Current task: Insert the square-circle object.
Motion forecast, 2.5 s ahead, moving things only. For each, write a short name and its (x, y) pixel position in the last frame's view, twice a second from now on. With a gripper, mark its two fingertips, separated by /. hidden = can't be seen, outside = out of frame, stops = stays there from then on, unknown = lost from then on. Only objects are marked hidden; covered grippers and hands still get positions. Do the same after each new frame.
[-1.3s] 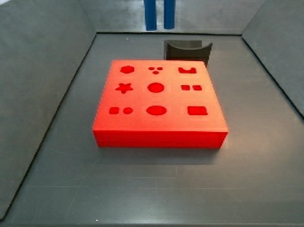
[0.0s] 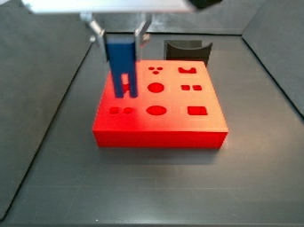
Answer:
blue two-pronged peg: (123, 67) (116, 81) (115, 85) (118, 86) (118, 98) (116, 108)
robot gripper: (106, 62)/(138, 60) (100, 76)/(131, 76) (99, 80)/(130, 81) (102, 81)/(133, 82) (104, 93)/(133, 94) (101, 103)/(130, 104)

